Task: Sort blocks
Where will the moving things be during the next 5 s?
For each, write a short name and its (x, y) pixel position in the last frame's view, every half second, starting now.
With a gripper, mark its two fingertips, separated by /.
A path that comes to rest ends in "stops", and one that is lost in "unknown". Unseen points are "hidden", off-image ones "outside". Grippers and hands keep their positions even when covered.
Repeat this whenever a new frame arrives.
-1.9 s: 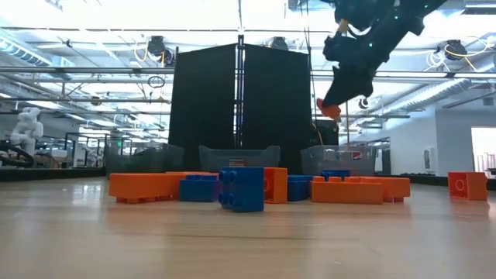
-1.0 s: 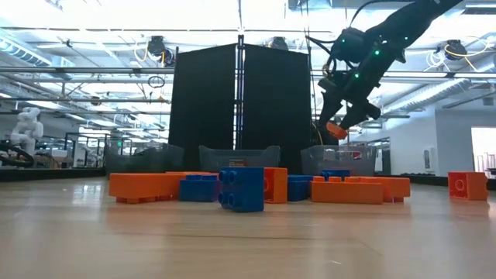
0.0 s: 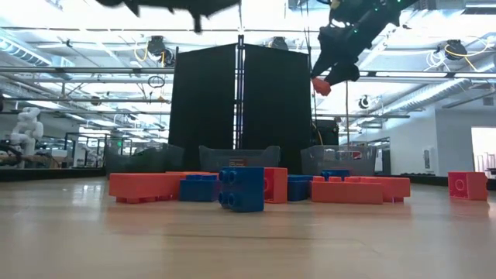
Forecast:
orange toy brick: (321, 86) (321, 92) (318, 102) (315, 106) (313, 105) (314, 106) (326, 112) (326, 112) (320, 109) (319, 119) (321, 136)
robot's left gripper: outside (283, 41)/(283, 41) (298, 66)/(298, 66) (301, 77)/(301, 77) (304, 84)/(304, 84) (311, 98)/(311, 98) (311, 89)/(311, 89) (314, 82)/(314, 82) (314, 92)/(314, 92) stops
robot's right gripper: (308, 83)/(317, 93) (311, 89)/(318, 95) (306, 109)/(312, 112) (304, 108)/(310, 111) (303, 106)/(309, 110) (303, 107)/(309, 110) (318, 116)/(324, 117) (316, 115)/(321, 117) (310, 112)/(314, 114) (310, 110)/(314, 112) (308, 97)/(313, 100)

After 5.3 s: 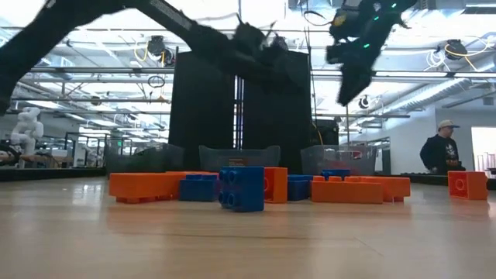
square orange brick: (467, 185) (467, 185) (467, 185) (467, 185) (468, 186) (441, 174) (364, 142) (333, 129) (334, 151) hidden hidden
robot's left gripper: (301, 89)/(301, 89) (240, 17)/(240, 17) outside outside outside outside outside outside outside outside outside
robot's right gripper: (334, 109)/(339, 111) (400, 92)/(401, 107) (428, 131)/(415, 143) (465, 173)/(435, 171) (477, 216)/(449, 206) (466, 214)/(453, 210) (349, 152)/(350, 152) (323, 131)/(328, 131) (321, 152)/(333, 153) (291, 73)/(294, 87) (331, 125)/(347, 138)

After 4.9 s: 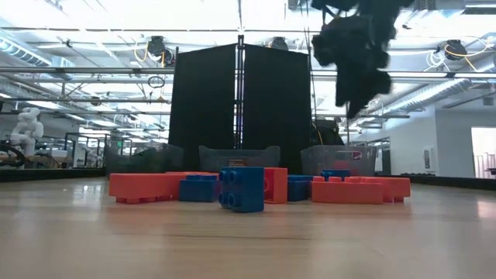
long orange brick: (378, 189) (378, 189) (380, 189) (383, 189) (391, 189) (379, 166) (346, 135) (330, 122) (332, 143) (333, 156) (338, 167)
square blue brick: (336, 183) (336, 183) (333, 183) (328, 183) stops
robot's left gripper: outside outside outside outside outside outside outside outside (120, 0)/(120, 0) (120, 1)/(120, 1) (118, 3)/(118, 3)
robot's right gripper: (332, 116)/(343, 126) (337, 137)/(358, 149) (368, 168)/(393, 178) (341, 180)/(365, 189) (368, 204)/(387, 205) (369, 197)/(377, 197) (312, 124)/(319, 125) (324, 127)/(331, 126) (326, 154)/(333, 153) (319, 139)/(330, 138) (295, 56)/(296, 69)

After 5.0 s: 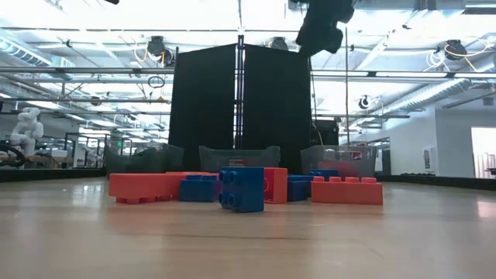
long orange brick: (347, 191) (347, 191) (347, 191) (347, 191) (345, 190) (327, 111) (330, 86) (344, 131) (346, 159) (346, 167) (346, 167)
robot's right gripper: (294, 57)/(295, 70) (301, 103)/(298, 113) (327, 139)/(319, 145) (350, 187)/(341, 185) (342, 215)/(338, 211) (325, 115)/(322, 121) (320, 87)/(325, 87) (334, 146)/(340, 146) (332, 157)/(345, 157) (258, 73)/(269, 83) (200, 116)/(206, 115)

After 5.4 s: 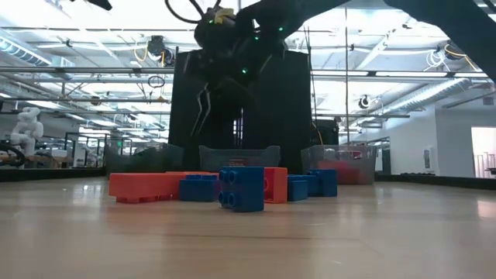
square orange brick: (181, 181) (157, 169) (75, 178) (55, 181) stops
orange toy brick: (198, 181) (198, 181) (198, 181) (238, 175) (288, 168) (328, 163) (326, 164) stops
robot's right gripper: (197, 147)/(194, 143) (195, 178)/(189, 170) (198, 193)/(196, 189) (221, 115)/(222, 116) (306, 132)/(308, 131) (328, 166)/(330, 164) (289, 107)/(297, 109) (176, 32)/(183, 40) (70, 66)/(89, 77) (41, 113)/(63, 123) (43, 169)/(65, 172)

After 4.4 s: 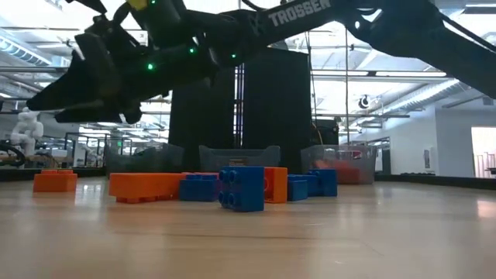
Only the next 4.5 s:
square orange brick: (55, 181) (55, 181) (55, 181) (62, 168) (195, 38) (277, 43) (345, 34) (344, 90) (343, 145) (334, 160)
robot's left gripper: (105, 14)/(105, 14) (106, 13)/(106, 13) (106, 14)/(106, 14) (106, 14)/(106, 14) (107, 13)/(107, 13) (107, 12)/(107, 12) (110, 10)/(110, 10) (116, 5)/(116, 5) stops
robot's right gripper: (40, 107)/(64, 119) (44, 149)/(65, 154) (47, 199)/(67, 197) (62, 170)/(72, 172) (185, 44)/(190, 45) (275, 53)/(276, 53) (335, 43)/(339, 44) (329, 127)/(336, 129) (327, 159)/(335, 160) (304, 102)/(320, 111)

